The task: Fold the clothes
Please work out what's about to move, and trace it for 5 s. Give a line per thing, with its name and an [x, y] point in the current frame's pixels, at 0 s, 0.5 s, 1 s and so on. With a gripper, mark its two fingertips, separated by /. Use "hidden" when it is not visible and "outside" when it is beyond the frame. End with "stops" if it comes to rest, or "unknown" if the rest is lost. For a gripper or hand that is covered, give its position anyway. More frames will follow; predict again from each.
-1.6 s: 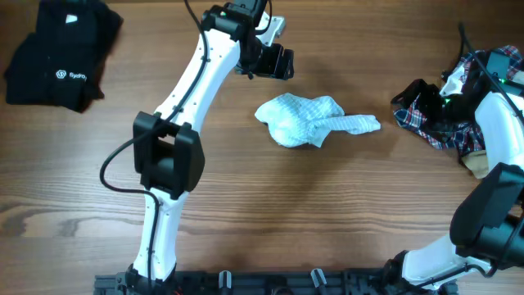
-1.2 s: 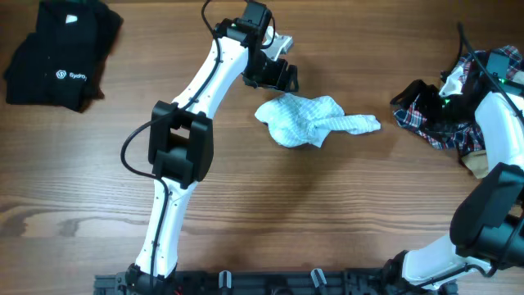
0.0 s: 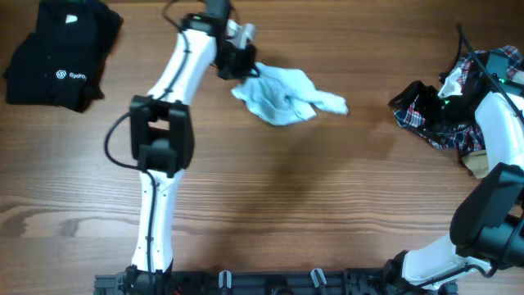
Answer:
light blue striped baby pants: [283, 95] [318, 92] [354, 89] [389, 86] [315, 70] [310, 73] [310, 73] [323, 74] [330, 78] [336, 87] [348, 97]
robot's left gripper: [258, 74]/[258, 74] [287, 60]/[287, 60] [361, 49]/[362, 49] [399, 59]/[399, 60] [314, 34]/[321, 34] [259, 45]/[283, 41] [290, 68]/[313, 69] [306, 77]/[306, 77] [384, 67]/[385, 67] [290, 86]/[290, 86] [360, 94]/[360, 94]
robot's right gripper: [391, 104]/[416, 128] [391, 103]/[417, 127] [401, 105]/[427, 130] [408, 107]/[434, 133] [408, 108]/[432, 135] [411, 102]/[435, 131] [410, 101]/[434, 130] [410, 101]/[433, 130] [410, 101]/[434, 129] [414, 96]/[437, 125] [419, 95]/[444, 124]

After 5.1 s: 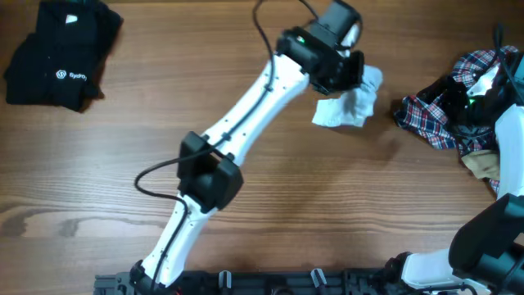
light blue striped baby pants: [350, 99] [264, 88] [246, 85] [246, 85] [246, 85] [246, 85] [246, 85] [247, 86] [257, 94] [279, 104] [288, 108]
robot's left gripper: [357, 84]/[357, 84] [222, 68]/[233, 62] [172, 90]/[205, 74] [177, 84]/[210, 70] [176, 81]/[210, 68] [176, 81]/[210, 68] [176, 81]/[210, 68] [176, 81]/[210, 68] [169, 81]/[202, 67] [165, 83]/[198, 68] [256, 107]/[273, 105]
robot's right gripper: [420, 95]/[444, 125] [419, 98]/[444, 127] [366, 106]/[396, 121] [277, 91]/[278, 91] [259, 90]/[259, 90] [253, 100]/[254, 100] [255, 104]/[255, 104] [258, 107]/[258, 107] [275, 128]/[275, 128] [334, 138]/[334, 138] [338, 131]/[338, 131]

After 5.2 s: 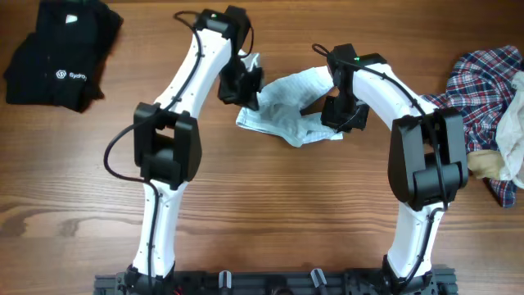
light blue striped baby pants: [288, 108] [288, 108] [272, 106] [255, 105] [249, 104] [249, 104] [249, 104] [249, 104] [257, 113] [262, 112] [267, 111]
robot's left gripper: [257, 109]/[257, 109] [251, 122]/[251, 122] [226, 104]/[227, 103] [206, 88]/[220, 85] [204, 94]/[241, 86] [232, 125]/[232, 125] [228, 135]/[228, 135] [225, 140]/[225, 140] [216, 158]/[216, 158] [214, 151]/[214, 151] [211, 114]/[221, 110]
robot's right gripper: [338, 131]/[338, 131] [337, 130]/[338, 130] [346, 134]/[346, 134] [349, 132]/[349, 133] [311, 102]/[311, 102] [300, 109]/[300, 109] [297, 121]/[297, 121] [298, 124]/[298, 124] [316, 119]/[317, 119] [316, 117]/[318, 118] [310, 82]/[334, 87]

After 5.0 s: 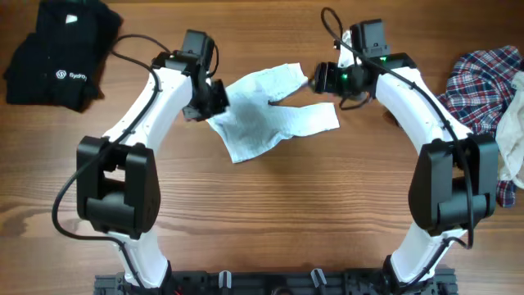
light blue striped baby pants: [267, 111] [267, 111] [267, 111] [267, 111] [267, 111] [267, 111] [259, 108] [252, 103] stops
robot's left gripper: [211, 114]/[221, 110] [193, 103]/[221, 92] [191, 107]/[219, 92] [200, 109]/[219, 98] [212, 111]/[212, 111] [214, 112]/[214, 112] [204, 92]/[204, 92] [204, 79]/[207, 77] [192, 75]/[217, 65] [181, 87]/[202, 77] [184, 86]/[202, 77]
robot's right gripper: [310, 82]/[334, 87] [301, 50]/[329, 53] [304, 23]/[336, 24] [298, 47]/[325, 46] [291, 49]/[317, 46] [294, 59]/[319, 57] [301, 61]/[328, 59] [293, 58]/[321, 55] [290, 48]/[318, 44] [275, 65]/[302, 61] [275, 68]/[301, 63]

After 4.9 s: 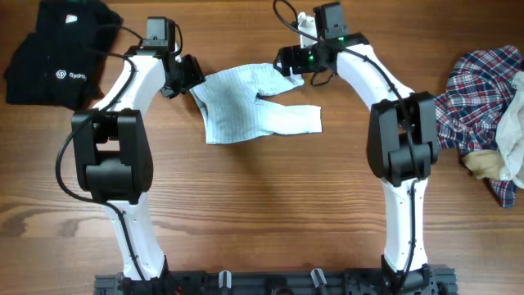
robot's left gripper: [183, 88]/[202, 79] [188, 88]/[203, 80] [197, 86]/[198, 86] [197, 86]/[198, 86] [205, 84]/[205, 83] [205, 77]/[205, 77] [204, 83]/[204, 83] [202, 81]/[202, 81] [202, 88]/[202, 88] [193, 85]/[204, 80] [187, 73]/[210, 65]
robot's right gripper: [275, 65]/[301, 61] [276, 68]/[301, 64] [287, 72]/[293, 71] [291, 71]/[291, 71] [292, 66]/[293, 65] [292, 64]/[293, 64] [294, 65]/[294, 65] [296, 61]/[297, 61] [298, 66]/[298, 66] [300, 60]/[300, 60] [288, 62]/[314, 58]

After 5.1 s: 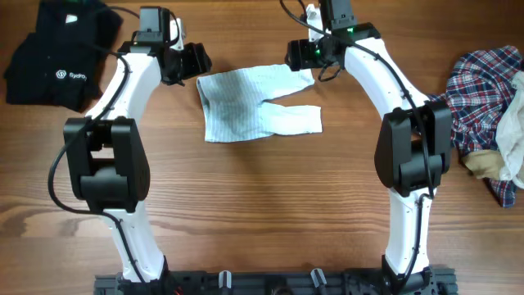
robot's left gripper: [187, 71]/[210, 63] [190, 72]/[211, 66] [199, 78]/[207, 75] [203, 78]/[203, 78] [203, 78]/[203, 78] [203, 78]/[203, 78] [203, 78]/[203, 78] [203, 78]/[203, 78] [203, 79]/[203, 79] [211, 79]/[212, 79] [218, 75]/[218, 75]
robot's right gripper: [287, 59]/[314, 55] [286, 48]/[314, 43] [286, 48]/[312, 43] [283, 56]/[304, 52] [287, 63]/[307, 59] [300, 67]/[313, 65] [300, 67]/[310, 65] [301, 68]/[302, 68] [302, 66]/[303, 66] stops

